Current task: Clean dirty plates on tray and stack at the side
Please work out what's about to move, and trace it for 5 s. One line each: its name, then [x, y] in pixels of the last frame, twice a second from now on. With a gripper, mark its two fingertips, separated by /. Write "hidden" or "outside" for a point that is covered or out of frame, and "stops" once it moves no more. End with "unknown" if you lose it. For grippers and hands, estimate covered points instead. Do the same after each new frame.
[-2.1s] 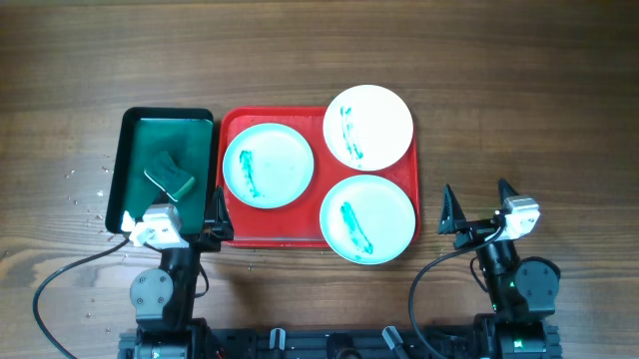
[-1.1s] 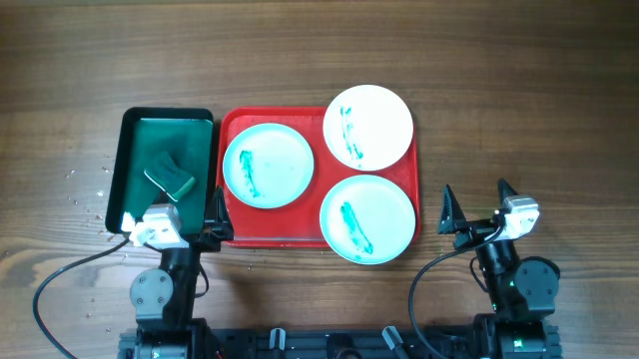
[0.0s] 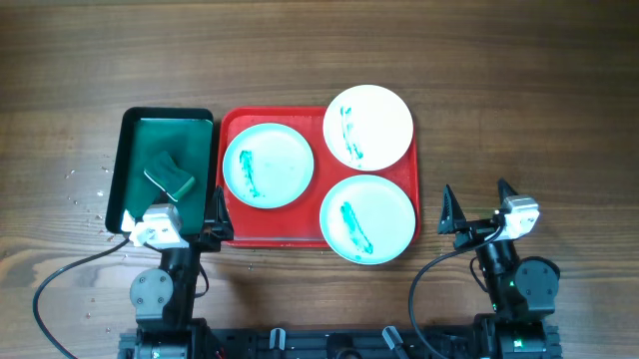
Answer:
robot's left gripper: [167, 191]/[217, 188] [167, 191]/[217, 188] [168, 191]/[217, 188] [154, 184]/[206, 180] [141, 170]/[197, 152] [184, 149]/[232, 128] [135, 180]/[167, 145] [134, 180]/[162, 150] [151, 172]/[164, 155] [160, 177]/[169, 165] [172, 176]/[172, 176]
robot's right gripper: [447, 186]/[498, 180] [447, 186]/[498, 180] [450, 181]/[502, 174] [453, 157]/[506, 148] [445, 117]/[497, 118] [412, 107]/[455, 107] [308, 152]/[328, 151] [301, 154]/[313, 154] [307, 160]/[308, 160] stops

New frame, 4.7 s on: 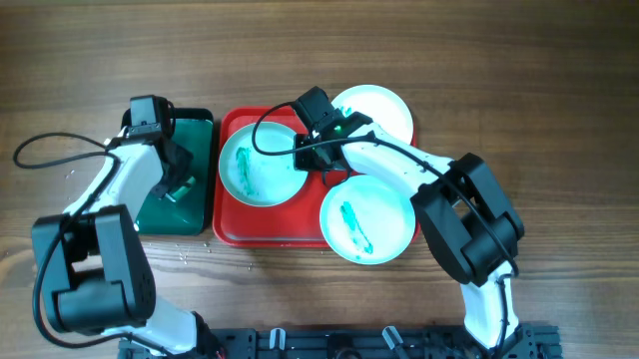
green sponge: [175, 182] [178, 167] [215, 166] [254, 165] [258, 168] [254, 175] [267, 171] [274, 164] [284, 164] [276, 169] [269, 174]
robot's left gripper: [165, 179]/[172, 170] [174, 179]/[174, 179] [215, 137]/[215, 137] [246, 157]/[246, 157] [275, 169]/[275, 169] [252, 152]/[252, 152] [259, 175]/[259, 175] [267, 159]/[267, 159] [271, 187]/[271, 187] [261, 156]/[261, 156] [292, 190]/[292, 190]

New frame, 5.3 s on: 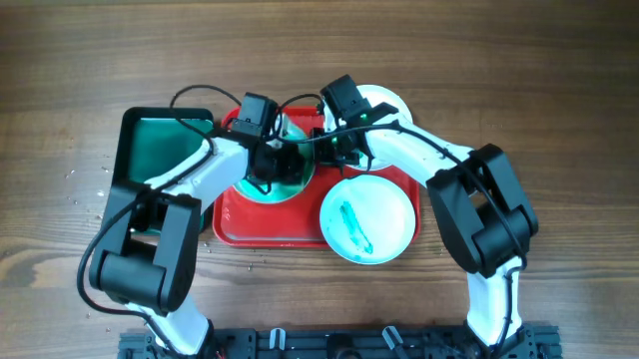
green sponge: [293, 168] [255, 177] [270, 166] [221, 154] [197, 138] [198, 138] [200, 138] [201, 138] [205, 137] [226, 141] [256, 163]
pale green plate: [272, 161] [265, 173] [267, 170] [272, 160] [285, 140] [295, 113] [282, 144] [262, 188] [264, 184] [276, 164] [278, 153]
robot's left gripper: [296, 171]/[296, 171] [254, 173]/[254, 173] [280, 156]/[280, 156] [218, 127]/[218, 127] [190, 123]/[190, 123] [191, 123]/[191, 123] [192, 123]/[192, 123] [192, 123]/[192, 123] [194, 123]/[194, 123] [232, 126]/[232, 126] [255, 151]/[255, 151]
robot's right gripper: [312, 159]/[312, 159] [307, 165]/[308, 165] [308, 162]/[309, 162] [321, 167]/[322, 167] [323, 129]/[324, 129] [329, 112]/[330, 112] [316, 138]/[316, 137] [279, 165]/[307, 150] [287, 158]/[292, 156] [325, 155]/[325, 155] [321, 148]/[321, 148]

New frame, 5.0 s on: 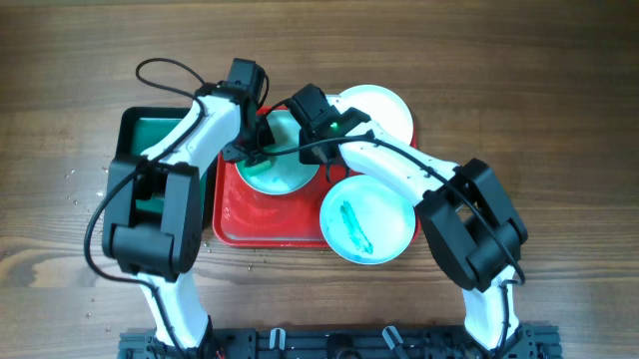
green sponge: [256, 163] [267, 168] [265, 166] [242, 164] [250, 169] [253, 161] [269, 158] [258, 163] [206, 134] stops
pale green plate: [278, 153] [281, 154] [272, 149] [265, 153] [272, 158] [262, 158] [263, 153] [262, 163] [270, 156] [287, 145] [295, 142]
robot's left gripper: [255, 152]/[255, 152] [276, 164]/[276, 164] [263, 159]/[263, 159] [242, 161]/[242, 161] [253, 165]/[253, 165] [247, 160]/[247, 160] [250, 150]/[250, 150] [284, 144]/[284, 144] [194, 114]/[194, 114] stops
robot's right gripper: [321, 148]/[321, 148] [325, 147]/[325, 147] [314, 149]/[315, 149] [313, 150]/[313, 150] [307, 152]/[315, 151] [305, 157]/[306, 157] [306, 153]/[307, 153] [305, 155]/[305, 155] [311, 150]/[312, 150] [330, 118]/[331, 118] [328, 114]/[328, 113]

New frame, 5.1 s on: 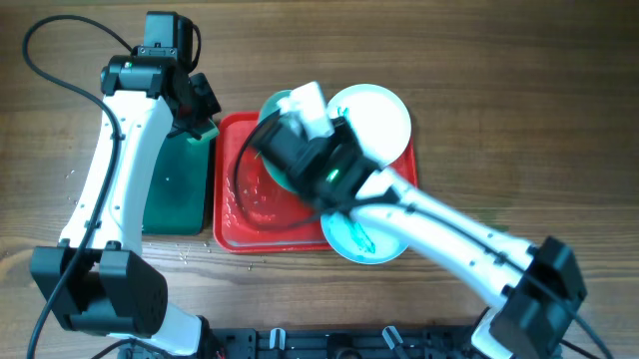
green sponge: [202, 132] [203, 132] [204, 132] [205, 132] [205, 132] [205, 132] [205, 132] [205, 132] [233, 140] [265, 164] [254, 175]
pale green plate: [298, 142] [364, 150] [431, 159] [485, 166] stops
light blue plate: [368, 219] [368, 219] [368, 219] [368, 219] [368, 219] [363, 215] [306, 170] [284, 171] [278, 166] [275, 165] [271, 166]
robot's left gripper: [196, 115]/[196, 115] [196, 115]/[196, 115] [196, 113]/[196, 113] [198, 113]/[198, 113] [199, 113]/[199, 113] [199, 113]/[199, 113] [199, 113]/[199, 113] [199, 113]/[199, 113] [223, 121]/[223, 121] [261, 158]/[261, 158] [251, 177]/[251, 177]
robot's right gripper: [332, 123]/[333, 123] [541, 130]/[541, 130] [504, 188]/[515, 200] [418, 191]/[436, 194] [404, 205]/[417, 206] [403, 211]/[406, 212] [355, 154]/[355, 154] [321, 172]/[330, 173] [322, 163]/[323, 163] [317, 163]/[318, 163] [314, 165]/[315, 165]

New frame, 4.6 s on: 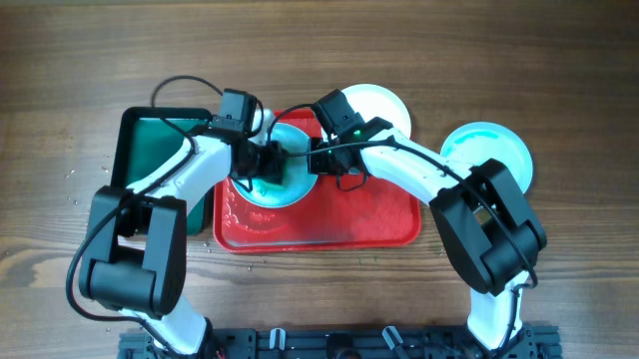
green sponge: [272, 170] [250, 177] [253, 177] [255, 178] [257, 179] [276, 173] [253, 171] [229, 144] [217, 130] [221, 135] [225, 139]
light blue plate: [275, 166] [271, 167] [271, 173] [270, 177] [270, 177] [269, 176] [267, 171] [276, 178] [325, 142] [343, 123] [340, 114]
robot's left gripper: [275, 165]/[275, 165] [242, 166]/[242, 166] [292, 172]/[292, 172] [256, 172]/[256, 172] [239, 184]/[239, 184] [266, 163]/[266, 163] [280, 180]/[280, 180] [206, 110]/[206, 110] [204, 111]/[205, 111] [211, 117]/[211, 116] [215, 121]/[215, 120]
robot's right gripper: [317, 163]/[318, 163] [314, 165]/[315, 165] [316, 164]/[316, 164] [313, 166]/[313, 166] [312, 166]/[312, 166] [311, 166]/[312, 166] [312, 166]/[312, 166] [312, 169]/[313, 169] [384, 121]/[385, 121] [372, 129]/[373, 129] [365, 114]/[365, 114]

